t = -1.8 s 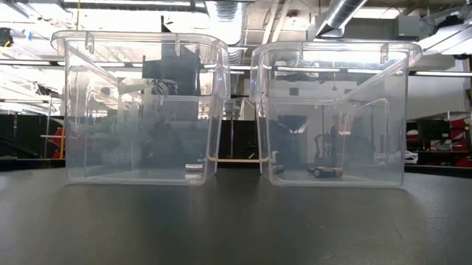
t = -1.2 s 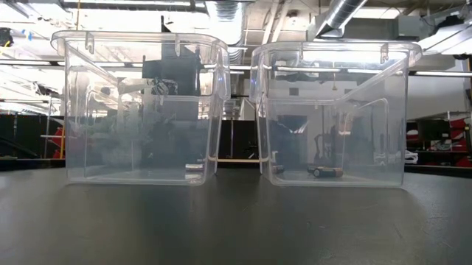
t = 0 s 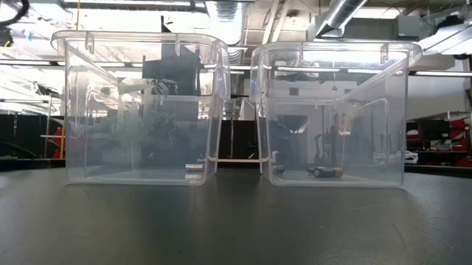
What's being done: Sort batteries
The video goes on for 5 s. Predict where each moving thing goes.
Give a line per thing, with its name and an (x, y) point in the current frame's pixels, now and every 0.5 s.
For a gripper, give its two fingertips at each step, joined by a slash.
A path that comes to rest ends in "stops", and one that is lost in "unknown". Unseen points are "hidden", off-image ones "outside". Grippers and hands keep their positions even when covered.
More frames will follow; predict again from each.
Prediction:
silver battery: hidden hidden hidden hidden hidden hidden hidden hidden hidden (139, 9) (138, 69)
left gripper: outside outside outside outside outside outside outside outside outside (138, 16)/(146, 9) (103, 22)/(118, 22)

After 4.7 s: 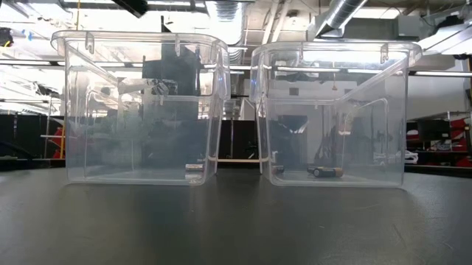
silver battery: (139, 9) (137, 109) (132, 169) (123, 169) stops
left gripper: (138, 16)/(146, 9) (80, 26)/(100, 30) (46, 32)/(72, 43) outside outside outside outside outside outside outside outside

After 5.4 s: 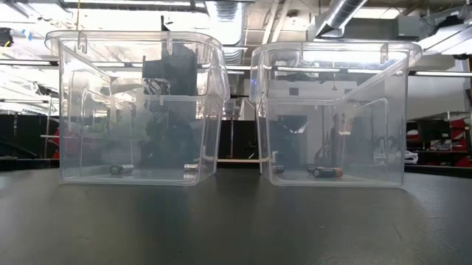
silver battery: hidden hidden hidden hidden hidden (154, 67) (166, 161) (171, 167) stops
left gripper: outside outside outside outside outside (145, 38)/(156, 35) (146, 59)/(166, 59) outside outside outside (101, 25)/(77, 42)

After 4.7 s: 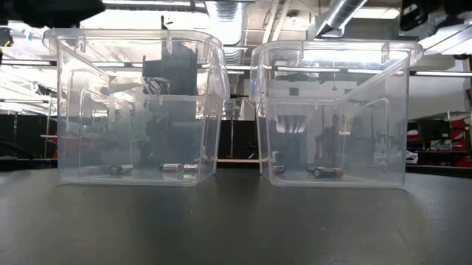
left gripper: (103, 8)/(78, 24) (99, 40)/(76, 57) (95, 48)/(72, 71) (98, 45)/(72, 72) (104, 52)/(75, 76) (104, 52)/(77, 76) (112, 57)/(87, 80) (119, 62)/(96, 84) (115, 73)/(95, 84) (112, 68)/(95, 83) (113, 53)/(96, 78)
right gripper: outside (400, 10)/(408, 36) (387, 23)/(398, 45) (372, 34)/(388, 54) (367, 39)/(383, 61) (379, 41)/(389, 60) (381, 53)/(392, 73) (383, 64)/(394, 86) (380, 68)/(394, 88) stops

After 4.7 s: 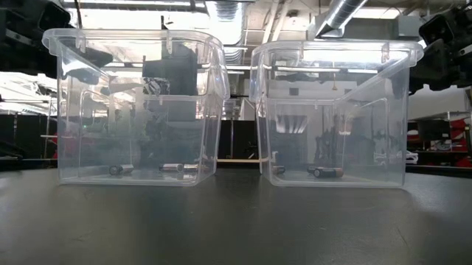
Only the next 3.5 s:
left gripper: (112, 58)/(96, 82) (113, 49)/(96, 76) (114, 49)/(97, 77) (114, 55)/(97, 82) stops

